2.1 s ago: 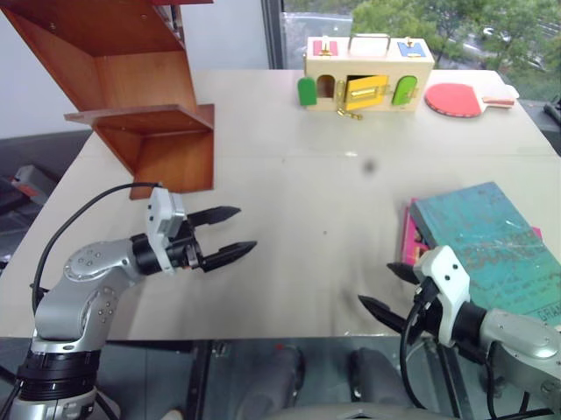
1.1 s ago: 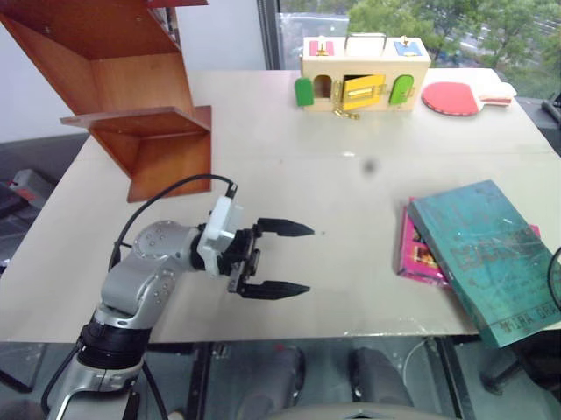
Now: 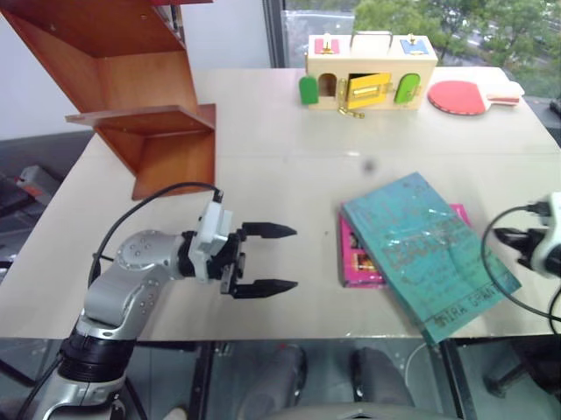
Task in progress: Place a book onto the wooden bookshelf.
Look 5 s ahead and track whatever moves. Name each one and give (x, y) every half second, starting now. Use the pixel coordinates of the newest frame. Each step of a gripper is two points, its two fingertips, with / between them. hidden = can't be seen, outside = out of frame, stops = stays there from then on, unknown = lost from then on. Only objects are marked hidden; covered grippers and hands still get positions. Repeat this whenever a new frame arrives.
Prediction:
teal book: (425, 249) (411, 242) (373, 222) (368, 221) (374, 222) (373, 221) (367, 217) (362, 218) (362, 216) (351, 217) (358, 219)
pink book: (407, 246) (400, 242) (397, 238) (393, 236) (398, 238) (397, 237) (391, 233) (386, 231) stops
left gripper: (297, 232)/(298, 283) (291, 235)/(292, 283) (280, 234)/(286, 276) (279, 221)/(293, 233) (324, 220)/(324, 225) (343, 221)/(336, 227) (331, 218)/(327, 225) (328, 210)/(325, 222) (325, 212)/(323, 219) (315, 214)/(313, 222) (330, 207)/(326, 223)
right gripper: (494, 229)/(496, 234) (502, 275)/(503, 280) (443, 255)/(443, 262) (497, 258)/(472, 277) (462, 217)/(425, 269) (442, 227)/(408, 280) (440, 227)/(406, 278) (435, 223)/(402, 273) stops

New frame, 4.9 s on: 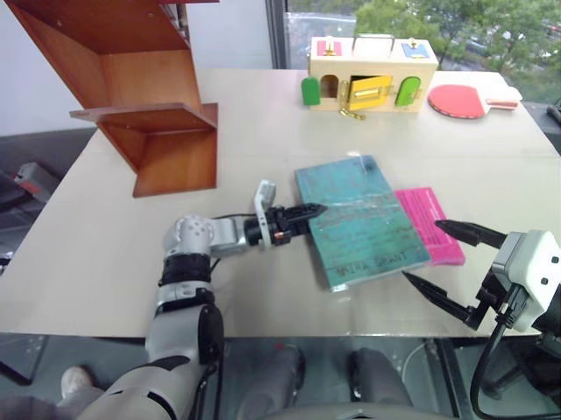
teal book: (357, 219) (352, 218) (344, 217) (345, 216) (332, 189) (368, 37) (180, 29) (123, 57) (115, 91) (115, 91) (121, 90)
pink book: (386, 231) (381, 230) (376, 229) (375, 229) (375, 229) (375, 229) (372, 229) (369, 227) (366, 227) (366, 227) (373, 227)
left gripper: (328, 207)/(324, 223) (323, 205)/(319, 222) (314, 202)/(311, 222) (311, 210)/(309, 220) (292, 187)/(292, 195) (317, 40)/(322, 52) (156, 18)/(156, 31) (110, 47)/(113, 65) (112, 96)/(115, 121) (196, 81)/(209, 149) (266, 146)/(295, 178)
right gripper: (434, 222)/(401, 271) (430, 222)/(398, 271) (424, 221)/(394, 271) (424, 221)/(393, 270) (423, 220)/(391, 268) (457, 169)/(416, 213) (467, 129)/(430, 176) (443, 119)/(408, 171) (430, 101)/(394, 160) (434, 63)/(397, 129) (443, 45)/(404, 114)

